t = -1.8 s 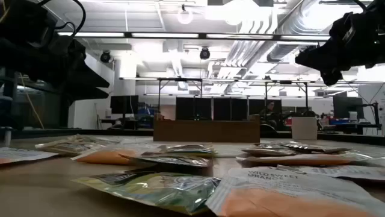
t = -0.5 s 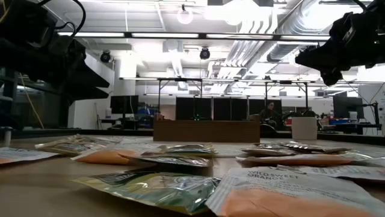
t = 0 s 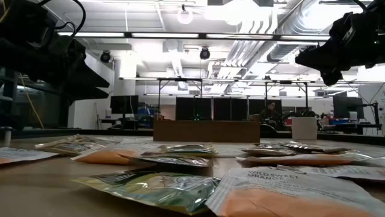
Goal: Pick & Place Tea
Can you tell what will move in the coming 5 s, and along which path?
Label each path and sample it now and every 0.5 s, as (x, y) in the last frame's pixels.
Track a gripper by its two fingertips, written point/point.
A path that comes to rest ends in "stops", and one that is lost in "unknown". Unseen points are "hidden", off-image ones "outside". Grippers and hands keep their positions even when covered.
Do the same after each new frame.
robot's left gripper: (107, 93)/(108, 82) (107, 93)/(108, 82) (107, 93)/(108, 83) (110, 83)/(110, 71) (108, 50)/(104, 36) (108, 73)/(94, 56) (121, 102)/(106, 93) (130, 120)/(110, 116) (128, 128)/(105, 128) (126, 132)/(109, 132) (127, 138)/(111, 139)

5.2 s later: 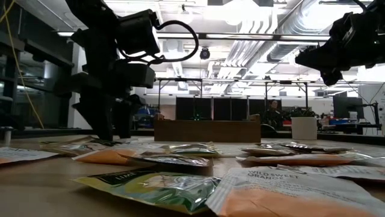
white and orange tea packet: (119, 142) (112, 137) (110, 136) (107, 136) (102, 136) (98, 135) (96, 135) (96, 134) (95, 133) (107, 121) (141, 97)
white and orange tea packet: (115, 154) (115, 153) (113, 153) (109, 153) (104, 153) (98, 153) (94, 154) stops
wooden tea box: (207, 130) (203, 130) (201, 130) (199, 130) (197, 130) (195, 130) stops
green foil tea packet: (189, 149) (190, 146) (189, 145) (185, 145) (180, 146) (174, 147) (171, 148) stops
robot's left gripper: (127, 138)/(112, 139) (118, 139)/(115, 139) (113, 140)/(111, 140) (111, 140)/(107, 140) (110, 140)/(102, 139) (104, 139)/(96, 138) (106, 133)/(98, 132) (107, 130)/(99, 129) (100, 130)/(98, 130) (113, 104)/(113, 104) (149, 72)/(149, 72)

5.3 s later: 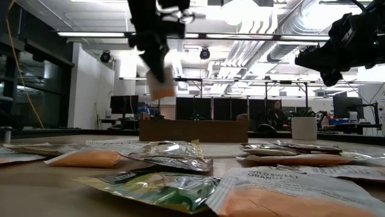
white and orange tea packet: (161, 83) (165, 95) (161, 108) (162, 114) (162, 118) stops
robot's left gripper: (159, 77)/(159, 77) (167, 87)/(167, 87) (163, 100)/(163, 100) (164, 104)/(164, 104) (164, 106)/(164, 107) (164, 105)/(162, 107) (159, 83)/(157, 84) (142, 60)/(135, 47) (118, 78)/(101, 59) (114, 105)/(86, 80) (120, 128)/(100, 105)

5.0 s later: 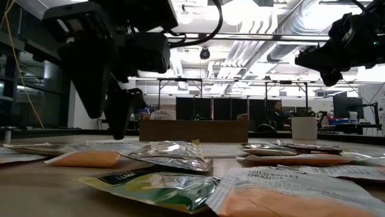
white and orange tea packet: (162, 121) (162, 121) (161, 121) (159, 121) (158, 121) (157, 121) (157, 121) (157, 121) (157, 121) (157, 121) (153, 122)
white and orange tea packet: (93, 156) (93, 156) (90, 156) (88, 156) (85, 157) (83, 158) stops
wooden tea box: (194, 130) (194, 130) (192, 130) (191, 130) (190, 130) (189, 130) (189, 130) (189, 130) (189, 130) (189, 130) (185, 130)
green foil tea packet: (171, 149) (171, 149) (168, 149) (166, 150) (163, 151) (160, 152) (160, 152) (160, 152) (160, 152) (159, 153) (155, 151)
robot's left gripper: (120, 128)/(100, 105) (121, 130)/(101, 111) (118, 142)/(96, 127) (115, 141)/(104, 134) (105, 140)/(104, 140) (99, 131)/(99, 131) (100, 123)/(87, 114) (110, 131)/(91, 121) (106, 140)/(88, 133) (105, 142)/(90, 138) (95, 142)/(95, 141)

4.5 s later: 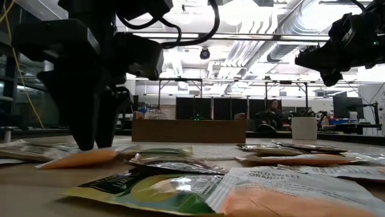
white and orange tea packet: (85, 157) (82, 156) (91, 134) (100, 112) (112, 93) (131, 89) (150, 85) (155, 91) (154, 102) (152, 108) (153, 111)
robot's left gripper: (105, 142)/(90, 138) (95, 142)/(95, 141) (85, 136)/(85, 136) (92, 92)/(92, 92) (115, 52)/(115, 52) (142, 54)/(142, 54) (147, 62)/(147, 62) (150, 68)/(150, 68) (146, 82)/(146, 82) (145, 91)/(145, 91) (147, 92)/(147, 92)

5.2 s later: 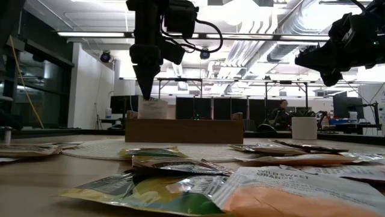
white and orange tea packet: (153, 113) (150, 119) stops
robot's left gripper: (147, 93)/(147, 93) (145, 100)/(144, 100) (144, 91)/(144, 91) (117, 61)/(118, 51) (26, 90)/(30, 74) outside outside (0, 141)/(13, 126) (2, 141)/(15, 127) outside/(3, 141) outside
robot's right gripper: (296, 61)/(295, 62) (296, 61)/(295, 62) (296, 61)/(295, 62) (296, 61)/(295, 62) (295, 63)/(295, 63) (295, 68)/(295, 68) (295, 70)/(294, 71) (294, 76)/(294, 77) stops

